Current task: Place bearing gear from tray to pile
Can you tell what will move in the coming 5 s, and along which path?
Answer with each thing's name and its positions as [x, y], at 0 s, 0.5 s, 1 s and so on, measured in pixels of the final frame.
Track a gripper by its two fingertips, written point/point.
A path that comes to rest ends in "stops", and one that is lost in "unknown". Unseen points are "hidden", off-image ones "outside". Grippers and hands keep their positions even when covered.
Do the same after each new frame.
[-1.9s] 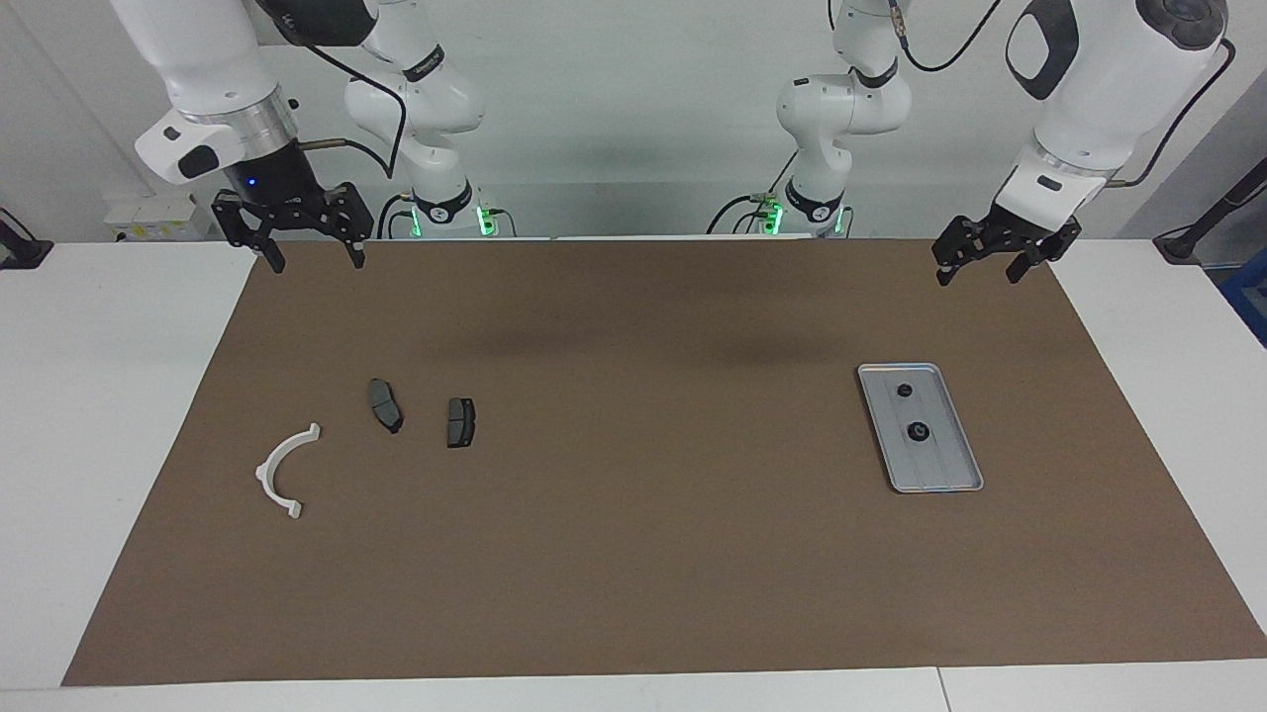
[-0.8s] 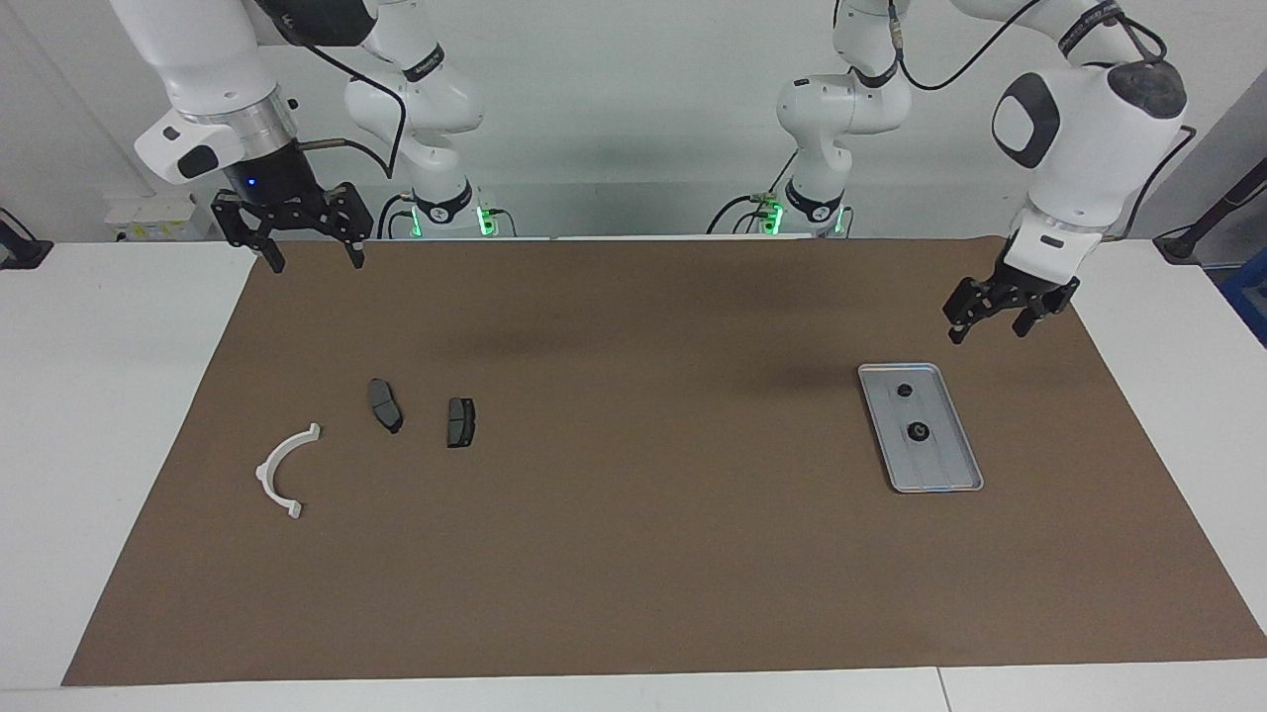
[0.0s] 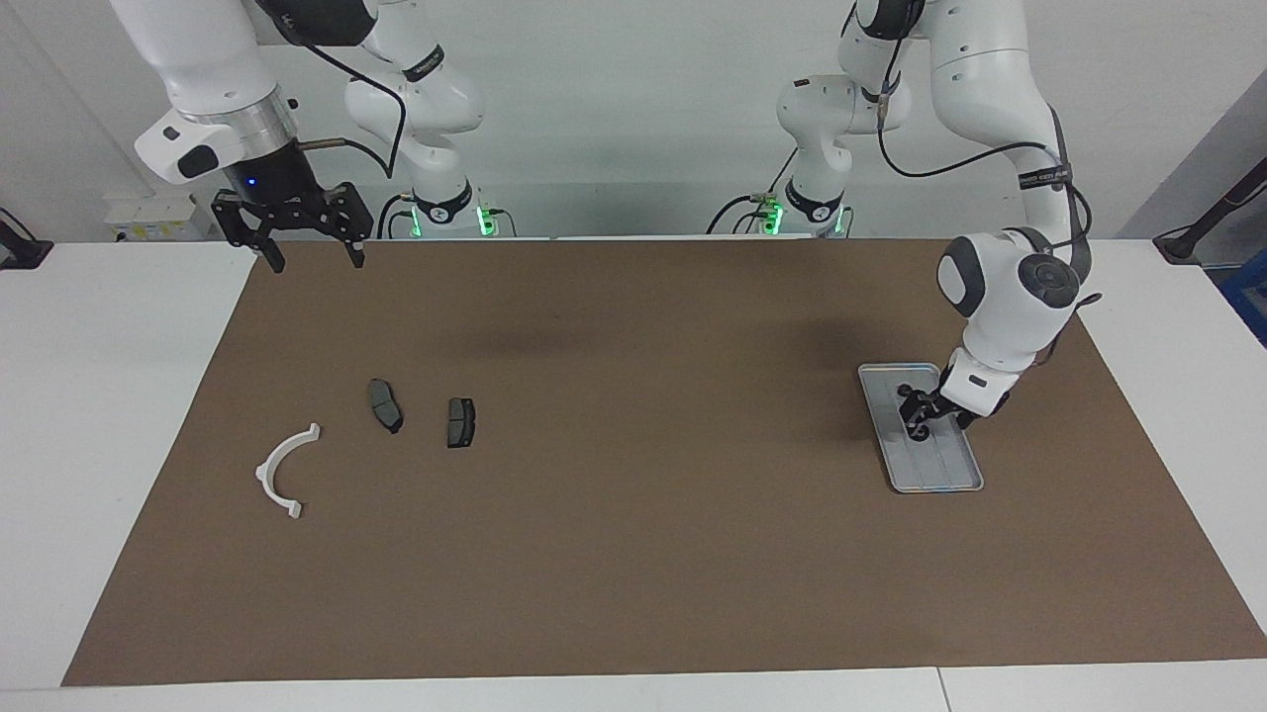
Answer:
large black bearing gear: [919, 431] [919, 431] [919, 431] [918, 431] [916, 431] [896, 431] [751, 426] [706, 425] [688, 424] stops
robot's left gripper: [914, 431]/[963, 424] [917, 439]/[952, 432] [912, 440]/[946, 432] [913, 440]/[943, 433] [913, 438]/[938, 433] [905, 439]/[923, 434] [755, 436]/[772, 428] [684, 435]/[700, 426] [685, 435]/[703, 425] [758, 421]/[807, 401] [879, 406]/[932, 400]
robot's right gripper: [283, 267]/[357, 263] [284, 266]/[358, 262] [286, 264]/[361, 259] [294, 255]/[369, 249] [309, 255]/[384, 248] [309, 255]/[384, 248] [309, 255]/[384, 247] [309, 255]/[384, 247] [309, 255]/[384, 247] [322, 253]/[395, 249] [467, 271]/[532, 278]

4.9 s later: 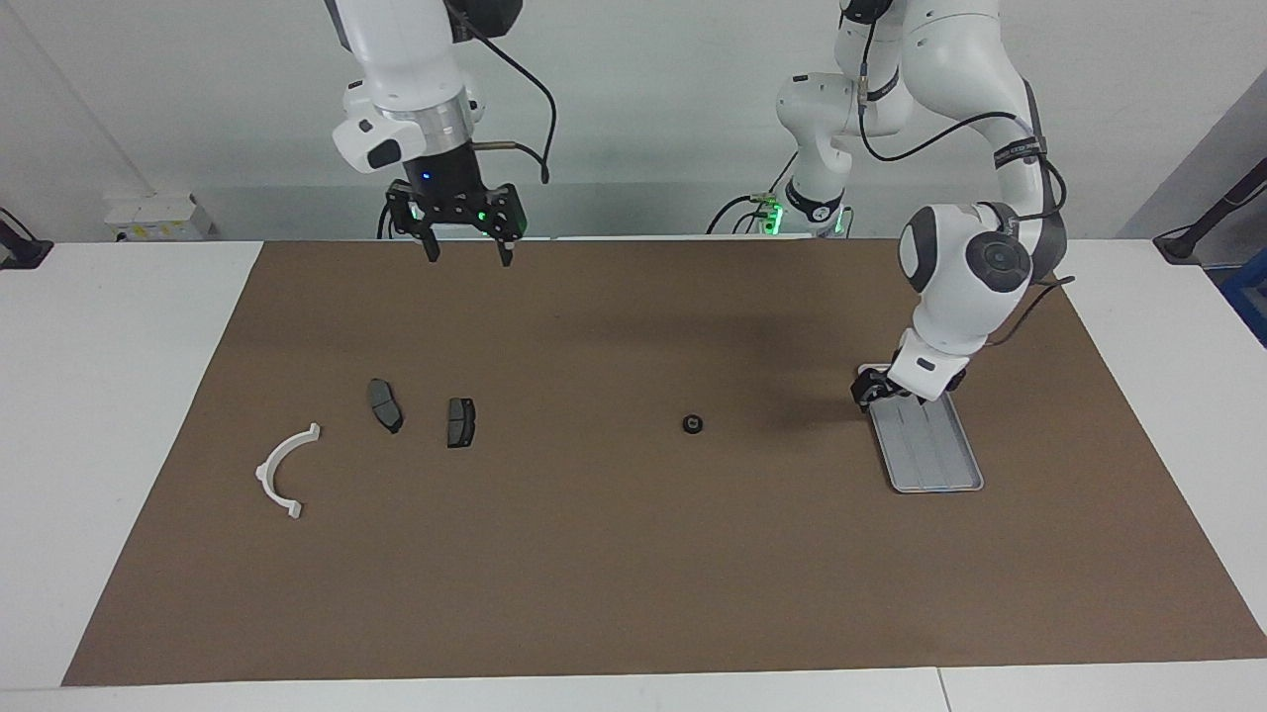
large black bearing gear: [693, 423] [693, 423] [693, 423] [693, 423] [693, 423] [693, 423] [693, 423] [695, 424] [693, 426] [663, 431] [534, 435]
small black bearing gear: hidden [905, 390] [905, 390] [905, 390] [905, 390] [905, 390] [905, 390] [904, 390] [901, 391] [897, 392] [870, 398]
robot's left gripper: [864, 409]/[917, 401] [877, 398]/[928, 393] [886, 396]/[935, 390] [895, 396]/[935, 391] [897, 392]/[922, 389] [894, 392]/[919, 388] [894, 394]/[919, 390] [894, 394]/[918, 390] [895, 394]/[915, 391] [898, 395]/[910, 393] [872, 404]/[884, 401]
robot's right gripper: [435, 258]/[502, 262] [566, 327]/[624, 340] [629, 384]/[684, 400] [660, 404]/[712, 421] [668, 410]/[718, 426] [664, 414]/[713, 431] [671, 412]/[715, 427] [691, 420]/[709, 426] [692, 420]/[708, 426] [663, 424]/[681, 429] [522, 424]/[545, 423]

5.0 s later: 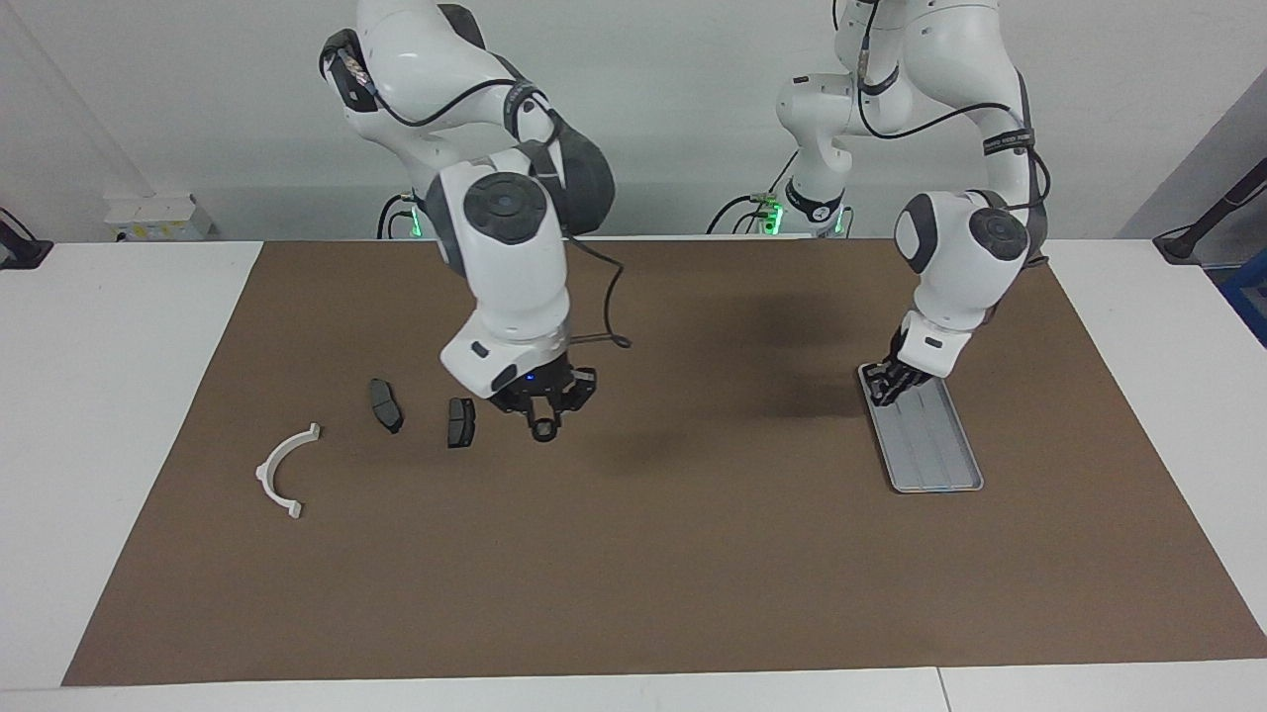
large black bearing gear: [542, 431] [432, 488] [386, 524] [379, 542] stops
small black bearing gear: [881, 398] [729, 411] [679, 423] stops
robot's left gripper: [880, 403]/[892, 400] [710, 406]/[722, 401] [683, 436]/[695, 431] [667, 431]/[679, 426] [712, 433]/[755, 409] [876, 332]/[929, 313] [930, 288]/[984, 274] [937, 300]/[991, 287] stops
robot's right gripper: [536, 422]/[558, 421] [401, 479]/[424, 475] [382, 520]/[402, 515] [366, 540]/[387, 535] [366, 544]/[394, 536] [394, 491]/[456, 479] [555, 392]/[615, 401] [649, 377]/[702, 390] [644, 407]/[694, 423] [645, 416]/[694, 432] [653, 422]/[690, 434]

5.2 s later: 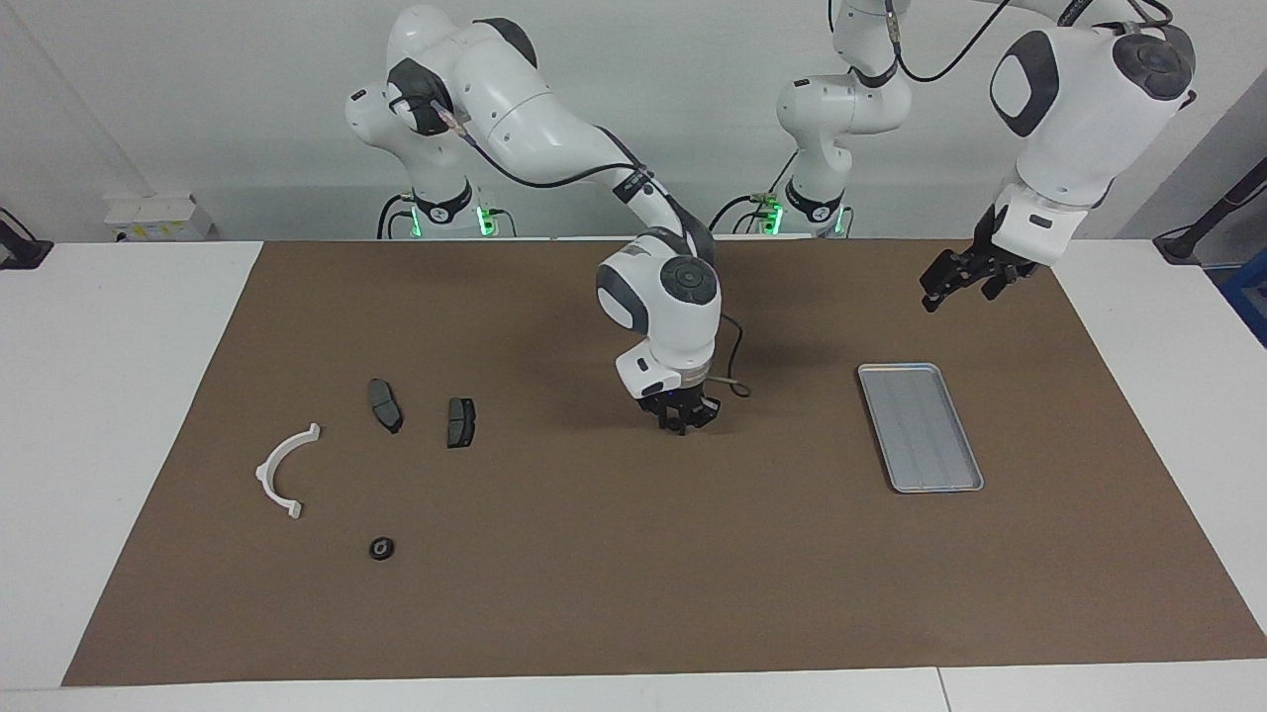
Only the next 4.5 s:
small black bearing gear: [675, 425] [657, 432] [527, 475] [459, 510] [443, 522] stops
robot's left gripper: [933, 306]/[988, 294] [936, 294]/[992, 282] [940, 285]/[996, 273] [939, 283]/[996, 271] [941, 273]/[998, 261] stops
robot's right gripper: [662, 426]/[683, 433] [655, 431]/[668, 435] [516, 476]/[532, 477] [437, 519]/[453, 518] [437, 525]/[452, 524] [420, 524]/[466, 519] [400, 520]/[462, 514] [341, 434]/[411, 433] [296, 296]/[374, 289] [292, 228]/[368, 228]

